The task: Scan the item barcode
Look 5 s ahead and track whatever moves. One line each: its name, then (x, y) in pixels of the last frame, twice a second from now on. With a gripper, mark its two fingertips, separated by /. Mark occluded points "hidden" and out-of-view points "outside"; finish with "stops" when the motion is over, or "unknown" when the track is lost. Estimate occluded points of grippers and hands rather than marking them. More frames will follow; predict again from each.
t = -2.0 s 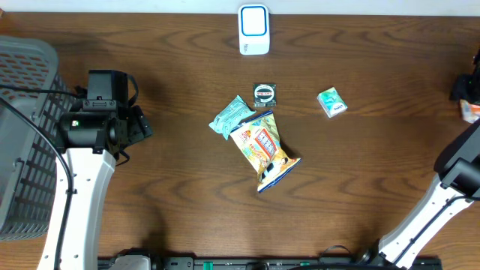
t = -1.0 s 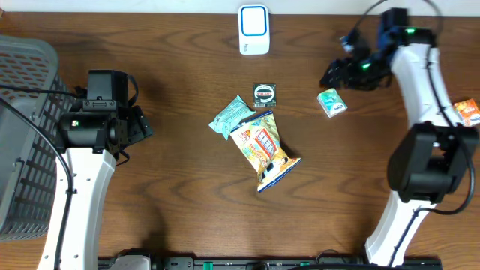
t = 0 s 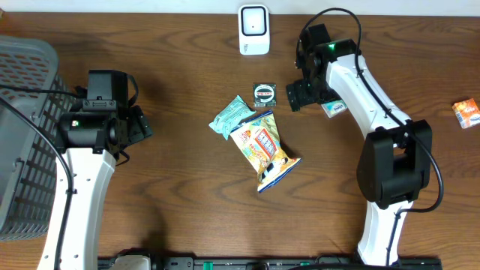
teal tissue pack: (332, 102) (332, 102) (332, 102) hidden (333, 106) (328, 112) (324, 116) (324, 116) hidden (311, 120) (311, 120)
robot's right gripper: (295, 106)/(326, 99) (312, 100)/(335, 94) (313, 112)/(332, 106) (324, 107)/(339, 103) (326, 114)/(328, 113) (308, 122)/(321, 119) (307, 116)/(322, 112) (312, 118)/(325, 114) (316, 121)/(316, 121) (299, 115)/(300, 115) (300, 121)/(314, 116)

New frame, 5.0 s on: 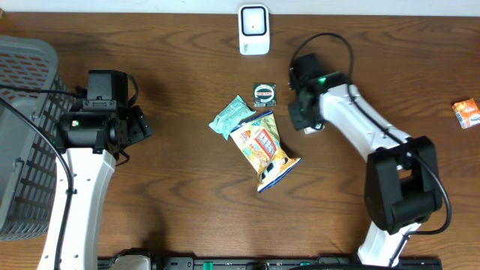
teal tissue pack: (311, 120) hidden (289, 112) (290, 121) (315, 129) (322, 130) (319, 131) (307, 129) (295, 112) (285, 104) (275, 107)
robot's right gripper: (300, 121)/(314, 116) (304, 128)/(317, 123) (297, 125)/(297, 125) (290, 123)/(290, 123) (327, 136)/(335, 142) (333, 120)/(348, 128) (320, 124)/(328, 130) (313, 129)/(313, 129) (298, 103)/(298, 103) (283, 98)/(283, 98) (280, 100)/(280, 100)

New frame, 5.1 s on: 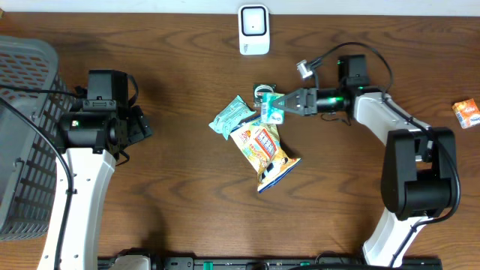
teal tissue pack: (273, 108) (296, 100) (283, 83) (269, 66) (263, 48) (269, 28) (261, 5) hidden hidden (383, 66) hidden
robot's right gripper: (273, 104)/(273, 104) (300, 93)/(300, 93) (283, 37)/(283, 37) (266, 45)/(266, 45) (259, 62)/(259, 62) (280, 52)/(280, 52) (266, 4)/(266, 4) (262, 7)/(262, 7) (270, 10)/(270, 10) (375, 50)/(375, 50) (414, 77)/(414, 77)

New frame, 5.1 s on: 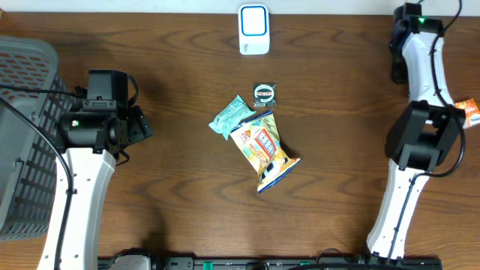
small dark box with round white logo: (265, 94) (265, 94) (265, 94) (265, 94) (265, 94) (266, 96) (266, 98) (256, 89) (246, 79) (260, 84) (302, 91)
robot's right gripper: (425, 84)/(425, 84) (421, 95)/(455, 98) (334, 77)/(359, 90) (264, 74)/(292, 76) (249, 90)/(281, 89) (254, 98)/(278, 97) (259, 97)/(273, 98) (243, 78)/(249, 79) (238, 79)/(243, 80) (259, 92)/(274, 90) (294, 98)/(314, 95)

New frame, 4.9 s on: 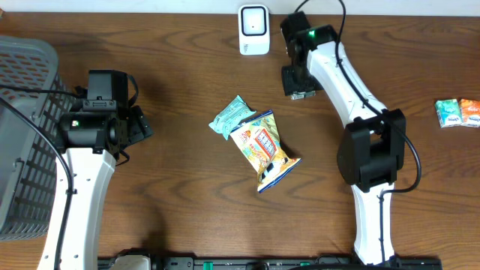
small dark box with round white logo: (301, 89) (304, 100) (304, 100) (305, 100) (305, 100) (299, 119) (299, 121) (300, 121) (295, 111) (277, 85) (266, 80)
robot's right gripper: (292, 92)/(313, 89) (295, 112)/(319, 108) (288, 88)/(322, 84) (295, 76)/(306, 74) (311, 79)/(311, 79) (316, 127)/(316, 127) (292, 122)/(325, 118) (286, 130)/(317, 123) (295, 131)/(311, 128) (270, 91)/(280, 91) (262, 85)/(267, 87)

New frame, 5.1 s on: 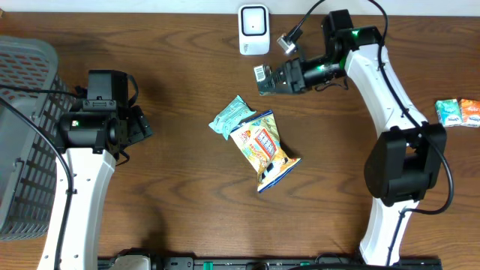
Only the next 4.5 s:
small dark box with round white logo: (265, 79) (270, 57) hidden hidden hidden hidden hidden hidden hidden (421, 86)
robot's right gripper: (261, 87)/(267, 88) (270, 63)/(287, 56) (260, 17)/(276, 6) (261, 21)/(272, 9) (278, 20)/(290, 9) (348, 49)/(363, 42) (406, 91)/(439, 92) (317, 97)/(344, 102) (258, 87)/(280, 95) (231, 102)/(261, 109)

